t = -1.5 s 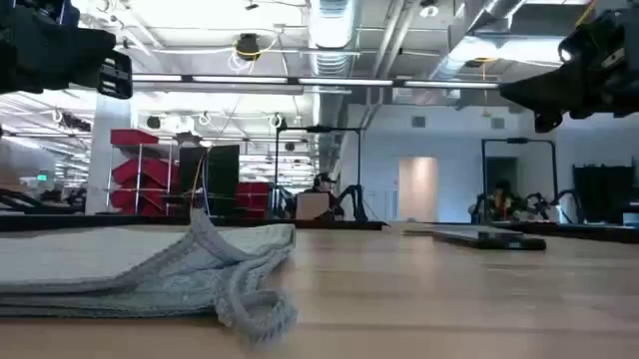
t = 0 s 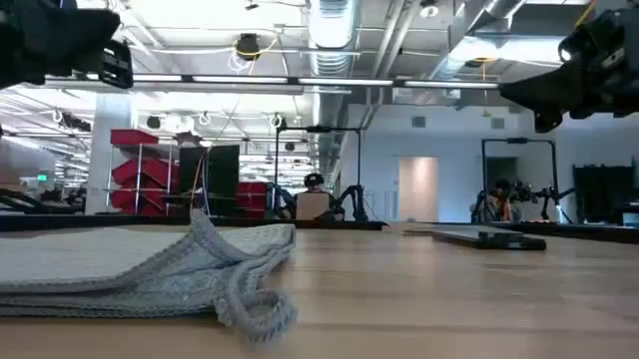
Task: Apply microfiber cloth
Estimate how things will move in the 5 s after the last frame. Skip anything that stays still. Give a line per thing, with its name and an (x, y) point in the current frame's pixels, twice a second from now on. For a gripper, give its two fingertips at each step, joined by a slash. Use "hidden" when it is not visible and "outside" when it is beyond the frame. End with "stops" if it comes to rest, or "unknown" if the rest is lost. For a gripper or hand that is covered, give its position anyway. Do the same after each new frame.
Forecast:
black smartphone: (488, 239) (488, 239) (488, 239) (488, 239) (488, 239) (488, 239) (488, 239) (491, 240) (478, 240) (467, 239) (452, 239)
left gripper: (124, 78)/(102, 76) (198, 93)/(181, 92) (272, 108)/(260, 109) (343, 129)/(334, 131) (412, 154)/(404, 157) (449, 193)/(443, 197) (487, 183)/(483, 186) (495, 233)/(490, 233) (483, 234)/(478, 234) (472, 234)/(467, 234) (457, 234)/(452, 234)

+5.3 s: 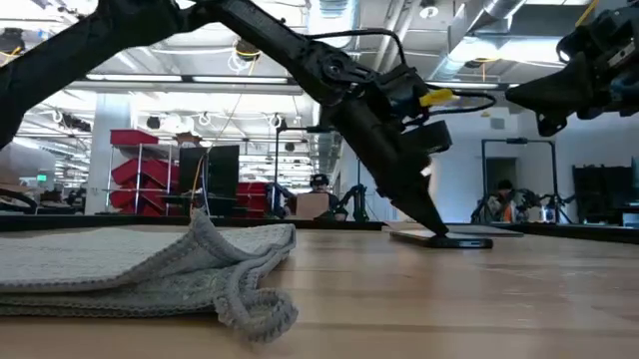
black smartphone: (441, 239) (424, 239) (407, 239) (390, 238) (390, 238) (390, 238) (390, 238) (384, 238) (374, 238) (352, 238) (346, 236)
left gripper: (447, 233)/(442, 234) (411, 217)/(406, 224) (374, 201)/(369, 213) (337, 185)/(332, 202) (332, 191)/(319, 218) (332, 217)/(316, 238) (348, 205)/(330, 231) (357, 199)/(341, 228) (352, 198)/(336, 227) (306, 218)/(286, 236) (316, 218)/(296, 238)
right gripper: (504, 92)/(506, 97) (493, 107)/(495, 111) (481, 122)/(484, 126) (469, 137)/(472, 141) (443, 191)/(447, 195) (418, 199)/(423, 203) (430, 196)/(434, 200) (413, 216)/(417, 220) (398, 233)/(403, 237) (392, 235)/(397, 239) (377, 234)/(381, 238)

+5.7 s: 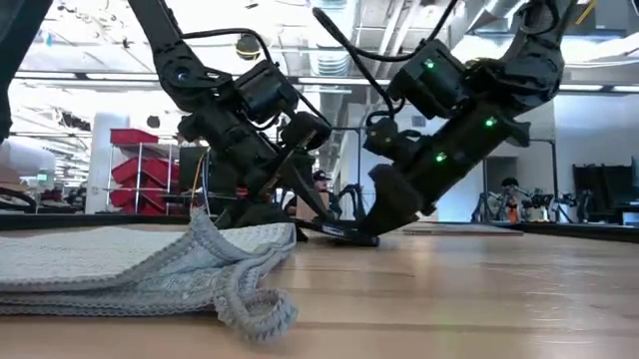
black smartphone: (337, 232) (330, 221) (337, 194) (335, 171) (352, 123) (355, 108) (358, 104) (362, 97) (367, 87) (372, 76) (374, 73)
left gripper: (330, 219)/(309, 240) (329, 213)/(319, 227) (343, 186)/(335, 192) (332, 177)/(327, 177) (351, 131)/(345, 131) (353, 117)/(347, 118) (357, 111)/(351, 113) (360, 103)/(353, 106) (363, 93)/(356, 96) (365, 82)/(358, 86) (366, 80)/(359, 84)
right gripper: (354, 232)/(359, 236) (355, 236)/(360, 240) (364, 226)/(369, 230) (376, 144)/(380, 148) (403, 89)/(407, 93) (522, 35)/(526, 39) outside outside outside outside outside

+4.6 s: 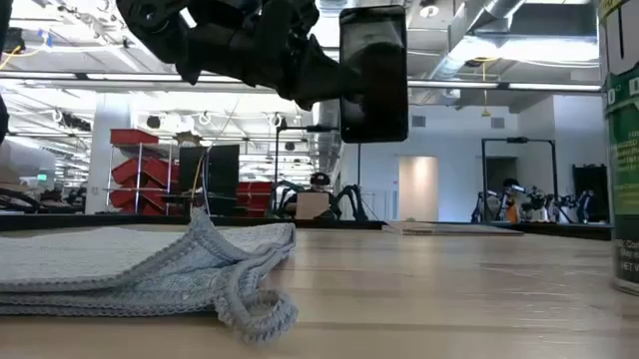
black smartphone: (373, 74) (374, 73) (374, 73) (374, 73) (370, 86) (367, 89) (370, 80) stops
green air duster can: (637, 130) (627, 130) (617, 130) (587, 130) (571, 130) stops
left gripper: (365, 80)/(358, 84) (366, 80)/(359, 84) (366, 80)/(359, 84) (366, 80)/(359, 84) (366, 95)/(359, 97) (368, 97)/(361, 98) (371, 88)/(363, 90) (372, 84)/(364, 86) (373, 84)/(365, 86) (374, 83)/(366, 85) (370, 88)/(362, 90)

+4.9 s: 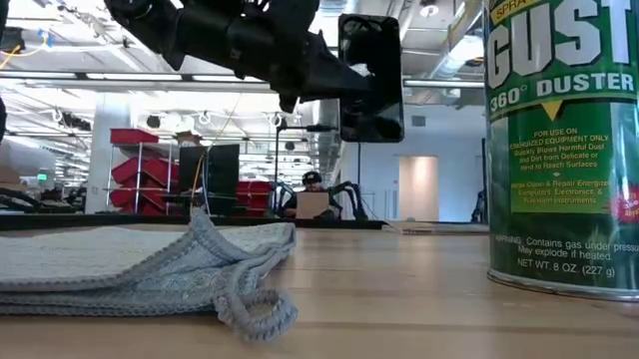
black smartphone: (371, 79) (369, 81) (368, 83) (366, 86) (367, 85) (374, 85) (391, 86) (408, 86) (403, 87) (385, 87) (367, 88)
green air duster can: (569, 130) (574, 130) (574, 130) (574, 130) (574, 130) (574, 130) (574, 130) (574, 130) (569, 130) (560, 130) (551, 130)
left gripper: (370, 88)/(362, 90) (368, 90)/(360, 92) (368, 91)/(360, 93) (367, 94)/(359, 96) (367, 93)/(359, 95) (375, 93)/(367, 95) (394, 95)/(386, 97) (413, 97)/(405, 99) (408, 98)/(401, 100) (388, 98)/(381, 99) (368, 98)/(361, 99)

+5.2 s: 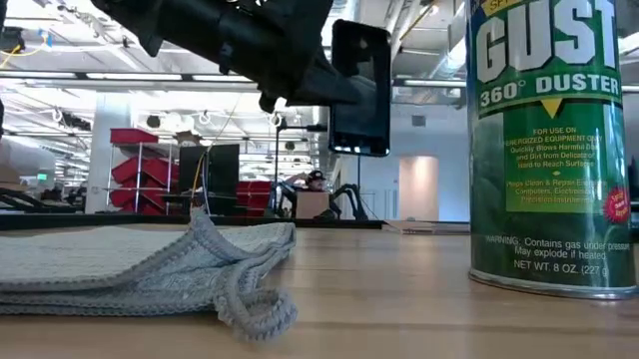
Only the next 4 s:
black smartphone: (359, 88) (356, 87) (352, 87) (349, 86) (341, 80) (327, 76) (321, 86) (316, 68) (280, 36)
left gripper: (360, 98)/(353, 99) (356, 97)/(349, 98) (352, 97)/(345, 98) (351, 97)/(343, 98) (345, 90)/(337, 91) (331, 85)/(323, 87) (326, 95)/(318, 97) (319, 77)/(311, 79) (280, 49)/(272, 50)

